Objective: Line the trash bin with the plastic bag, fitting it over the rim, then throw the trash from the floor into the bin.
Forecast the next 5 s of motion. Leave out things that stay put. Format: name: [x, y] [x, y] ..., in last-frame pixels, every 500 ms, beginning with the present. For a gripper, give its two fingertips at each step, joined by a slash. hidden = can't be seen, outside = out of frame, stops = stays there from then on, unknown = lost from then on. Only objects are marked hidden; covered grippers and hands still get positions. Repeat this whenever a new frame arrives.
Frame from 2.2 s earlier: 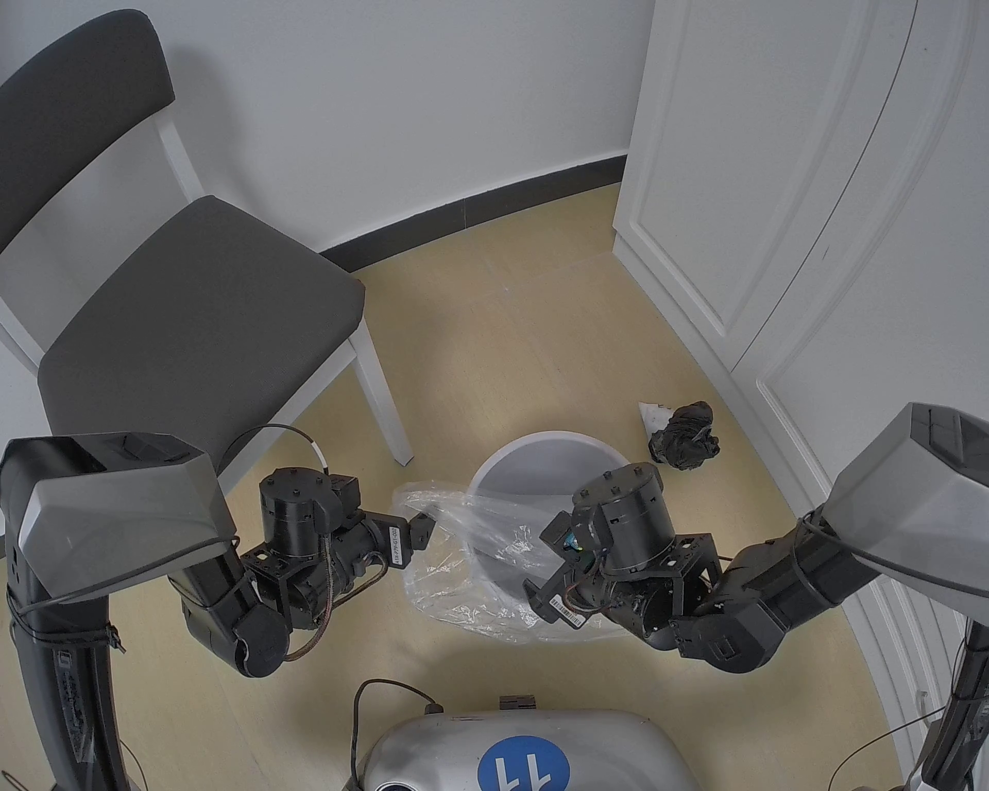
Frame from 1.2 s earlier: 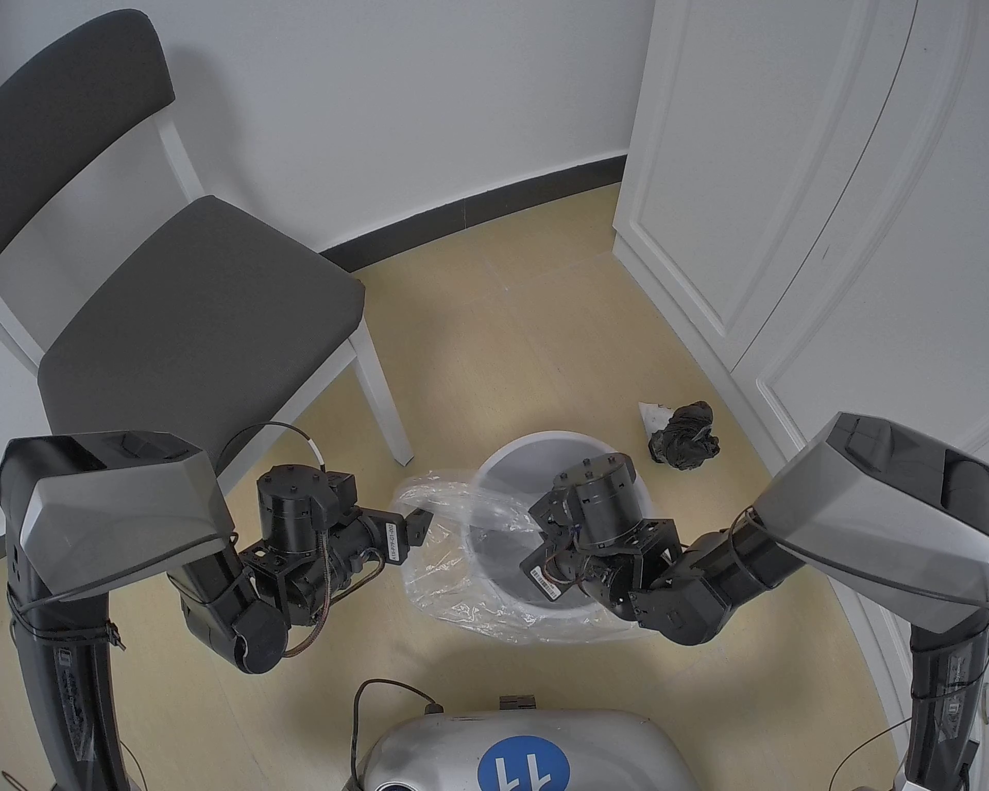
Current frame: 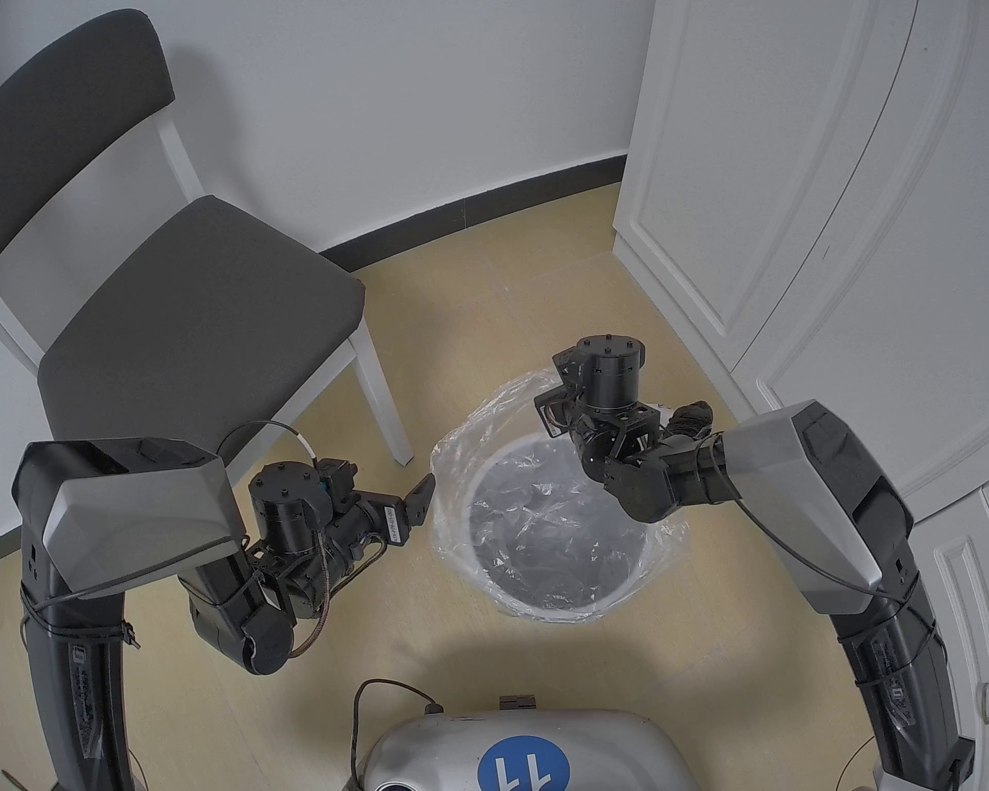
clear plastic bag: [553, 501] [550, 513] [549, 511] [547, 511] [551, 513] [554, 515] [555, 517] [553, 520] [553, 522] stops
robot's left gripper: [356, 473]/[430, 482] [355, 471]/[429, 480] [360, 478]/[436, 489] [371, 506]/[446, 520] [374, 500]/[450, 514] [371, 496]/[447, 509] [371, 498]/[446, 510] [373, 501]/[447, 514] [366, 491]/[440, 498] [370, 490]/[443, 493] [377, 502]/[446, 501]
robot's right gripper: [570, 373]/[574, 371] [547, 417]/[613, 380] [583, 439]/[661, 427] [611, 500]/[687, 502] [624, 502]/[695, 507] [658, 481]/[724, 491] [682, 460]/[743, 476] [672, 486]/[726, 505] [677, 468]/[732, 489] [669, 478]/[729, 492] [657, 509]/[715, 522]

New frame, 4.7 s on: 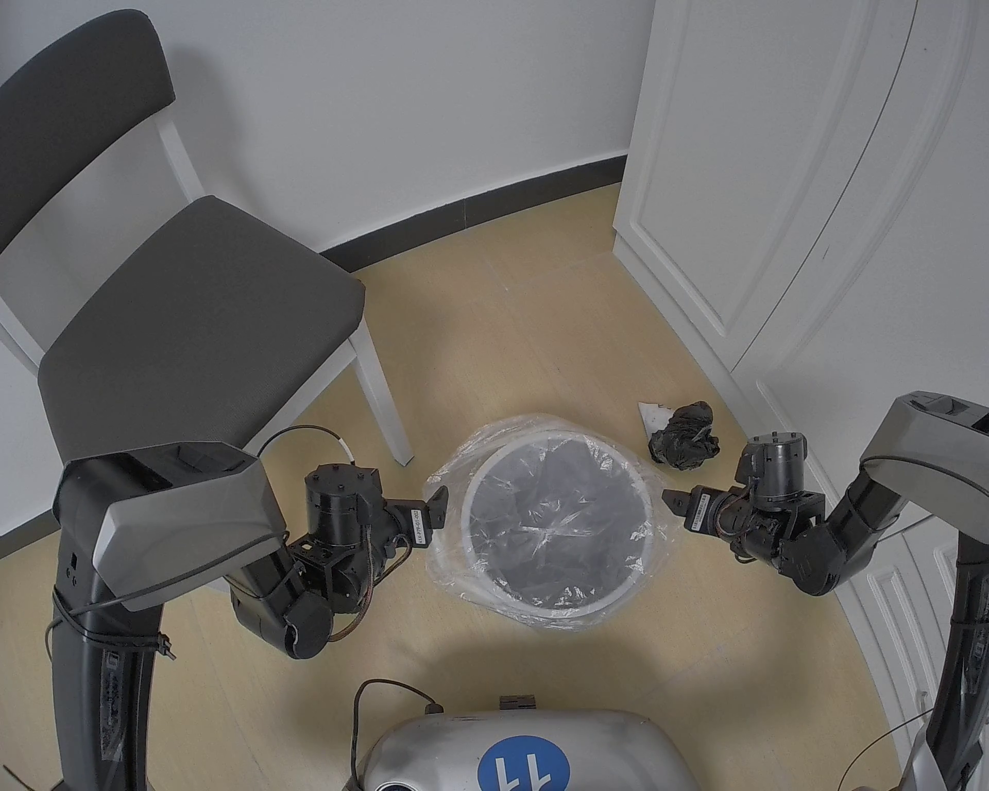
clear plastic bag: [553, 522] [548, 532] [544, 539] stops
robot's left gripper: [370, 492]/[442, 494] [373, 516]/[439, 513] [367, 537]/[431, 532] [355, 552]/[422, 549] [361, 550]/[426, 554] [358, 541]/[424, 540] [342, 549]/[414, 558] [359, 467]/[433, 489] [334, 489]/[408, 513] [337, 505]/[410, 530] [346, 501]/[419, 525]
robot's right gripper: [669, 494]/[728, 507] [650, 511]/[705, 527] [648, 530]/[702, 545] [657, 547]/[715, 552] [653, 543]/[710, 549] [662, 530]/[719, 538] [699, 509]/[756, 512] [700, 536]/[757, 535] [700, 528]/[756, 531] [681, 517]/[736, 519] [645, 519]/[701, 520]

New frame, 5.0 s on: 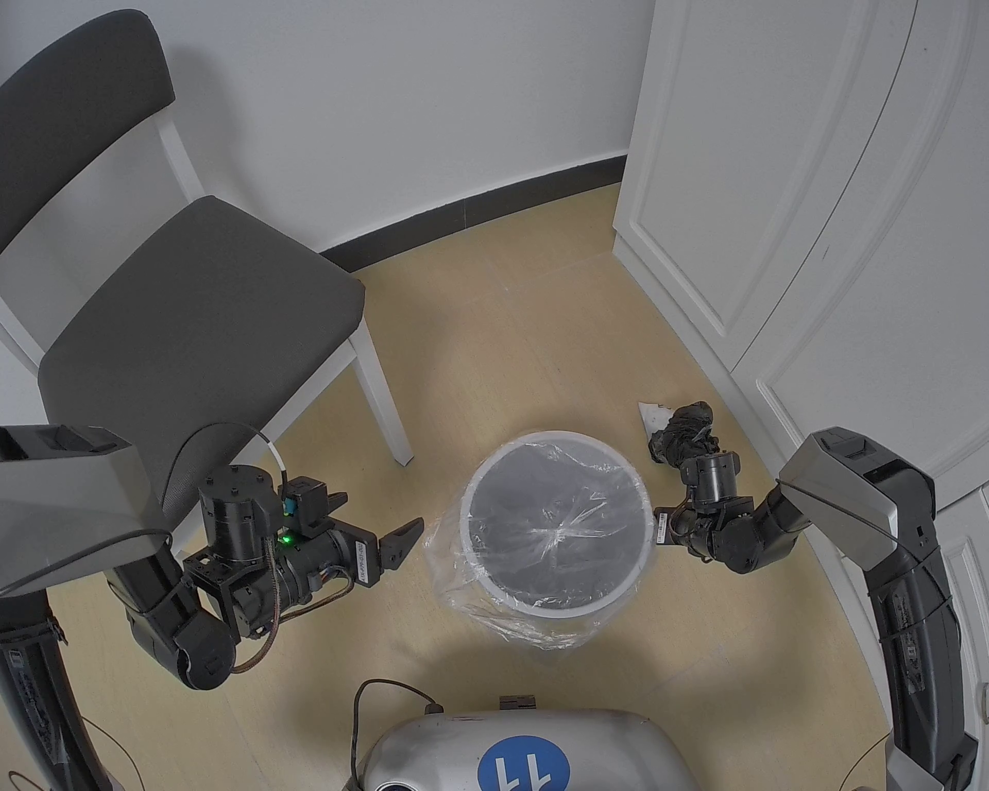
robot's left gripper: [346, 501]/[419, 525] [366, 512]/[439, 539] [376, 521]/[453, 544] [412, 542]/[490, 559] [422, 555]/[498, 571] [417, 567]/[493, 584] stops
robot's right gripper: [645, 519]/[701, 520] [646, 530]/[703, 533] [679, 517]/[739, 513] [702, 491]/[763, 488] [702, 486]/[763, 482] [693, 472]/[757, 466] [623, 491]/[697, 472] [570, 557]/[644, 528] [584, 577]/[654, 540] [597, 593]/[664, 547] [600, 579]/[668, 534]

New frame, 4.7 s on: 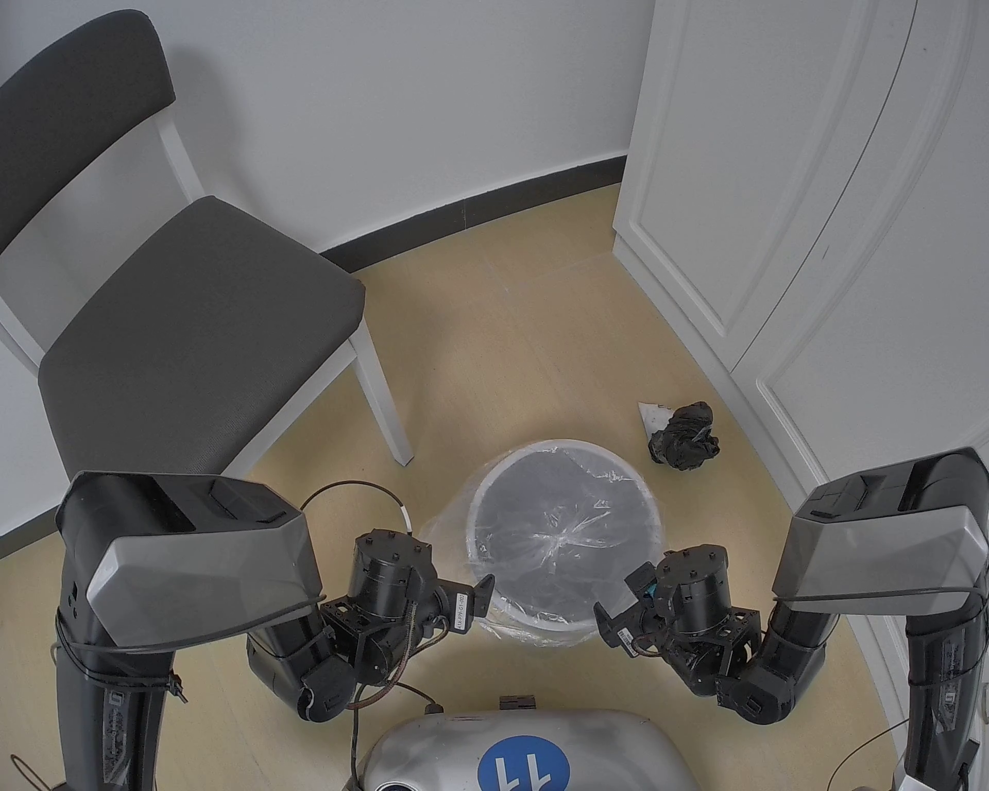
robot's right gripper: [602, 605]/[667, 556] [601, 568]/[670, 525] [623, 572]/[688, 526] [624, 501]/[695, 471] [596, 453]/[668, 452] [586, 446]/[656, 455] [583, 478]/[654, 481] [584, 461]/[653, 469] [595, 439]/[662, 452] [604, 454]/[675, 461] [638, 490]/[709, 481]

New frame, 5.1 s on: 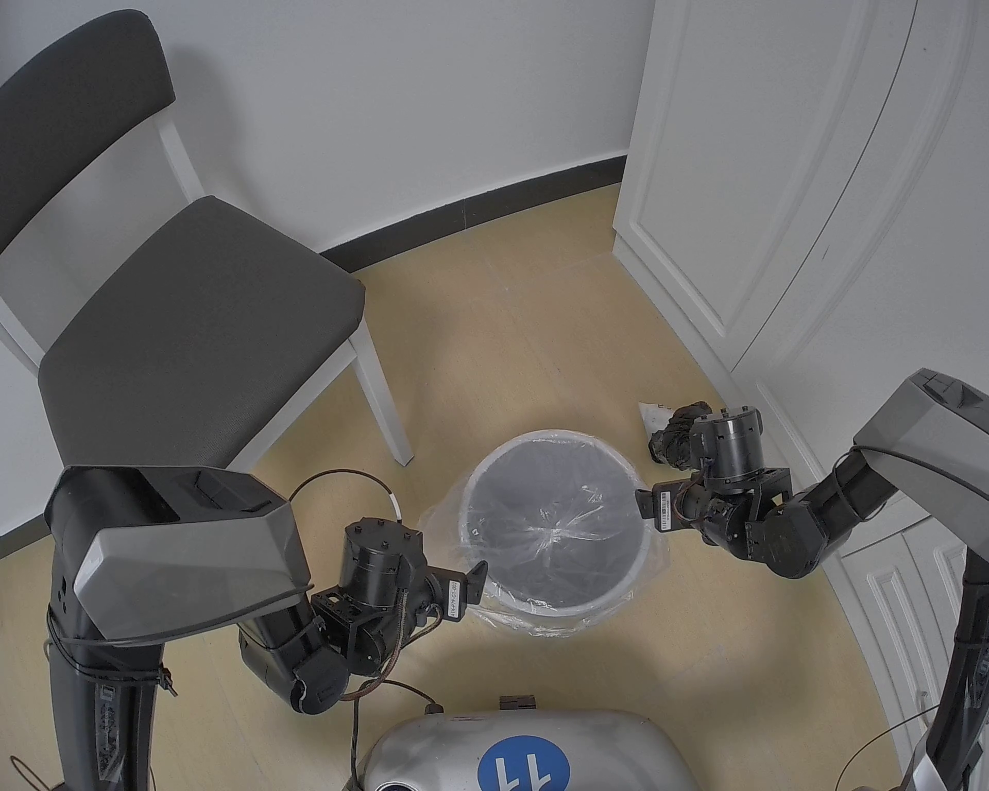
robot's left gripper: [405, 553]/[481, 568] [405, 553]/[481, 568] [405, 553]/[481, 568] [399, 552]/[474, 566] [390, 553]/[463, 565] [402, 533]/[479, 545] [417, 511]/[492, 534] [401, 508]/[473, 530] [402, 493]/[474, 516] [413, 477]/[485, 499] [405, 493]/[477, 514]
robot's right gripper: [643, 493]/[713, 482] [649, 515]/[719, 498] [648, 512]/[718, 494] [682, 470]/[752, 454] [728, 439]/[794, 429] [734, 433]/[799, 424] [734, 433]/[800, 424] [742, 429]/[806, 421] stops

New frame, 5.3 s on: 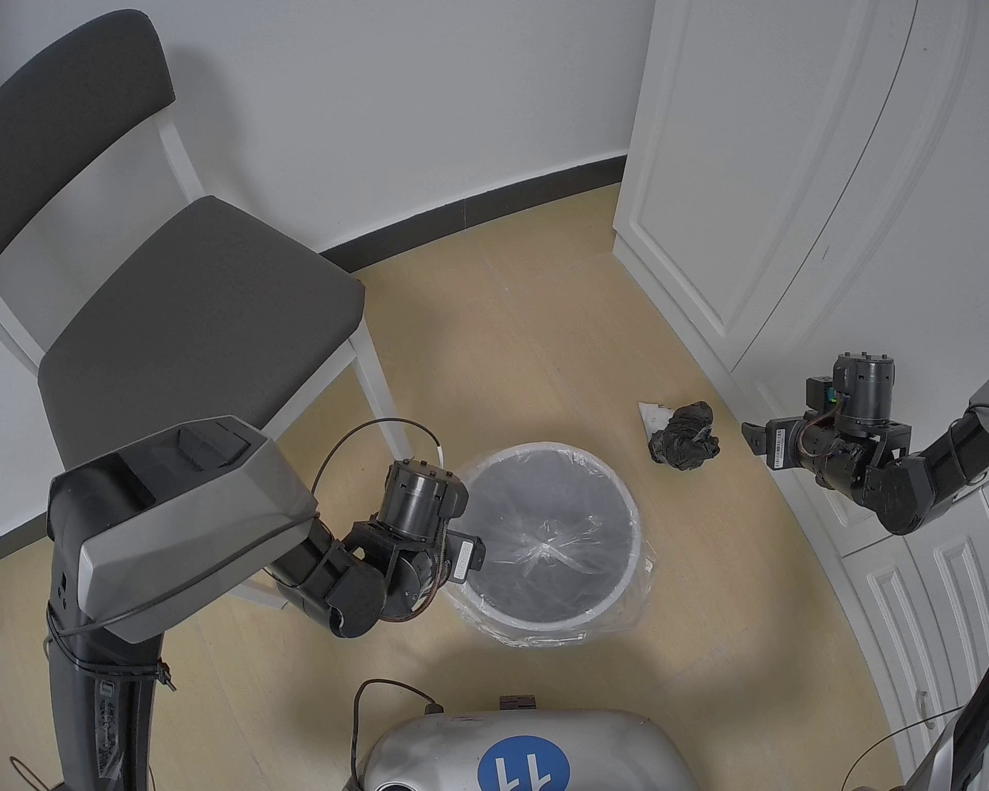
robot's left gripper: [399, 521]/[473, 543] [403, 518]/[480, 540] [406, 510]/[490, 534] [386, 510]/[477, 534] [291, 452]/[393, 474] [169, 403]/[269, 418] [106, 403]/[196, 414] [59, 378]/[135, 391] [73, 411]/[148, 428] [86, 457]/[157, 454] [50, 447]/[118, 431]
robot's right gripper: [748, 427]/[812, 419] [753, 423]/[814, 415] [747, 417]/[806, 418] [748, 427]/[807, 429] [785, 428]/[844, 433] [812, 407]/[871, 411] [825, 406]/[884, 407] [809, 393]/[869, 395] [753, 352]/[813, 363] [713, 378]/[772, 384] [688, 421]/[741, 429]

